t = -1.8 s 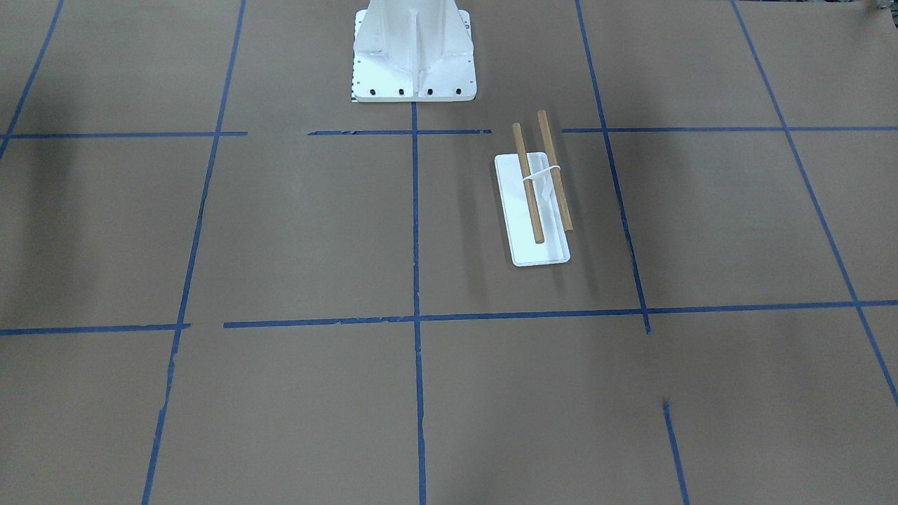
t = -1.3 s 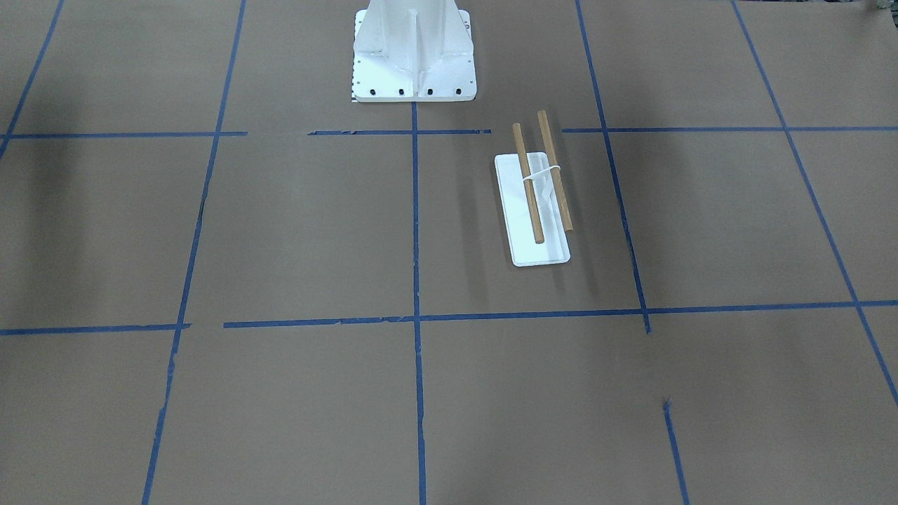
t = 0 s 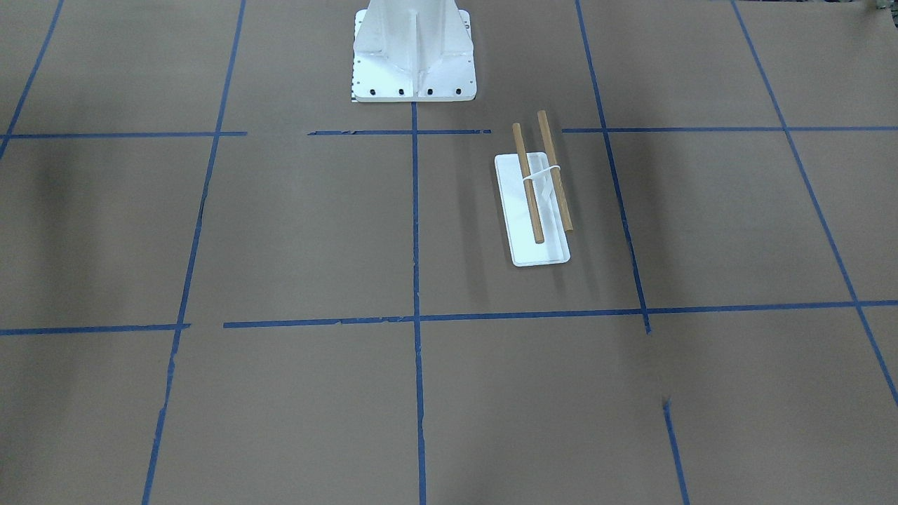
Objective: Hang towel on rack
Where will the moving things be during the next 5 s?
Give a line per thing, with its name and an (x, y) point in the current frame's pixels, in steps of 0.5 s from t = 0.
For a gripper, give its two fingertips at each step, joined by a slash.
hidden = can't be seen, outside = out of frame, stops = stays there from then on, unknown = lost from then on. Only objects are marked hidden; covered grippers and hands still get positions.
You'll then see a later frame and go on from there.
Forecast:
robot's left gripper: outside outside outside outside outside outside outside outside outside outside outside/(858, 201)

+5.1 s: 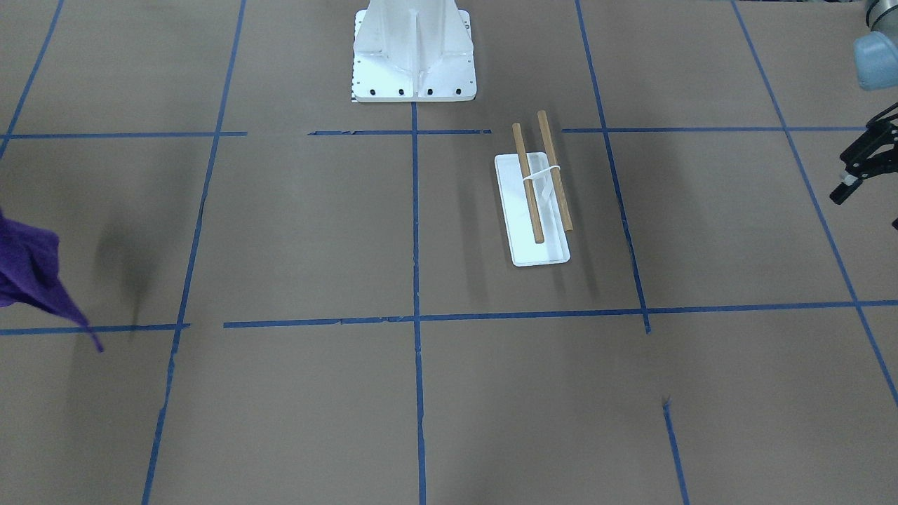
purple towel: (22, 268) (227, 262) (333, 213) (369, 196) (385, 195) (406, 202) (430, 220) (474, 216) (507, 211) (519, 205) (531, 199)
robot's left gripper: (895, 230)/(836, 203) (724, 233)/(679, 215) (543, 222)/(503, 224) (462, 196)/(427, 202) (431, 178)/(395, 182) (408, 178)/(404, 178) (428, 178)/(427, 178) (500, 176)/(499, 175) (573, 176)/(572, 176) (612, 191)/(610, 190) (675, 212)/(638, 201)
robot's right gripper: outside (168, 188)/(167, 189) (310, 154)/(309, 155) (360, 122)/(359, 123) (367, 116)/(367, 117) (369, 114)/(369, 115) (379, 113)/(353, 131) (322, 150)/(263, 173) (211, 199)/(146, 218) (153, 209)/(85, 228) (76, 210)/(4, 220)

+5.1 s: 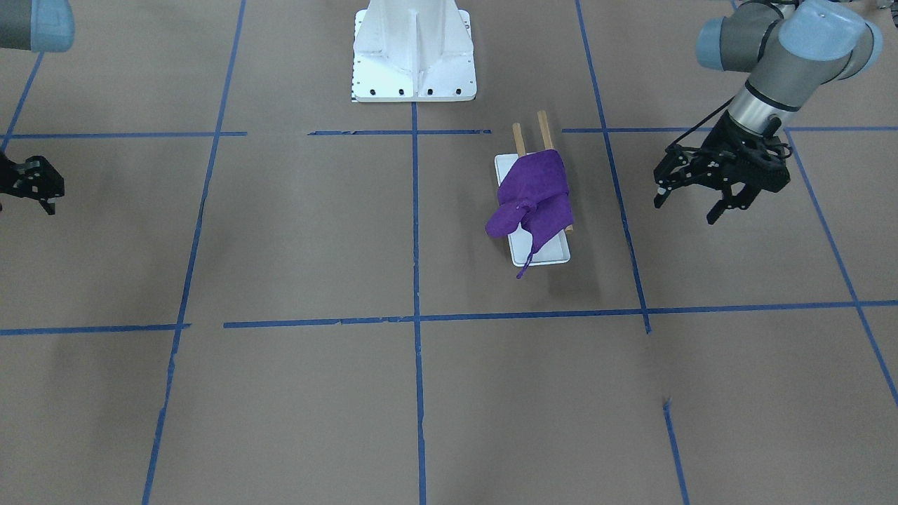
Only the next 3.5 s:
robot's left gripper: (700, 220)/(655, 206) (860, 229)/(799, 212) outside outside stops
robot's right gripper: (56, 210)/outside outside outside stops

